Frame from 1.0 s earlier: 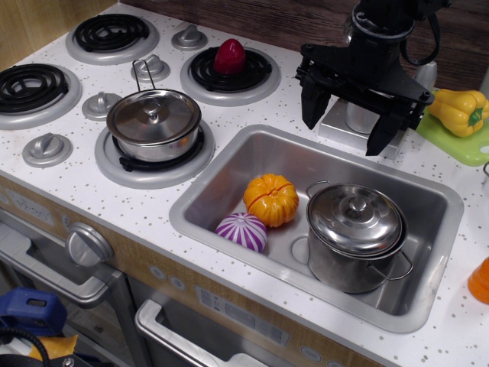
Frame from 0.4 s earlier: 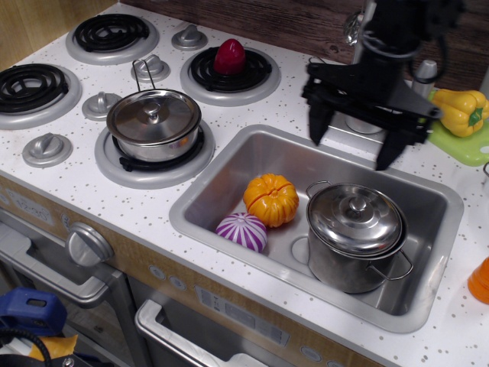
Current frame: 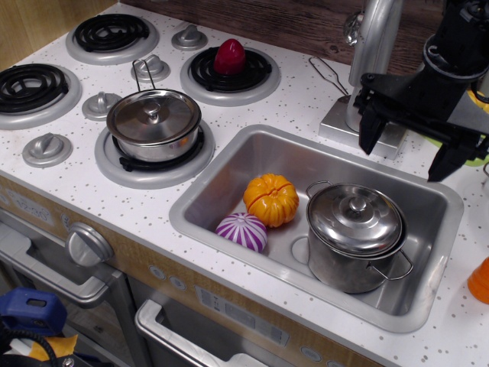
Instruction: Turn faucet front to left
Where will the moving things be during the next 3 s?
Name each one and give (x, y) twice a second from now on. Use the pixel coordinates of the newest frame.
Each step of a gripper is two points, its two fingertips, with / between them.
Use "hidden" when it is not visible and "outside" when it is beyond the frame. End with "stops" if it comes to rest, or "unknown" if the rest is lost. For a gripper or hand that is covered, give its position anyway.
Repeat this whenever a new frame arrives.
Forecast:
silver faucet spout: (374, 37) (373, 36) (369, 34) (354, 28) (346, 23) (353, 22) (361, 21)
black robot gripper: (367, 154)/(431, 181) (379, 127)/(437, 154) (370, 113)/(423, 143) (337, 100)/(385, 130) (303, 83)/(346, 112) (303, 67)/(343, 97) (303, 51)/(339, 81)

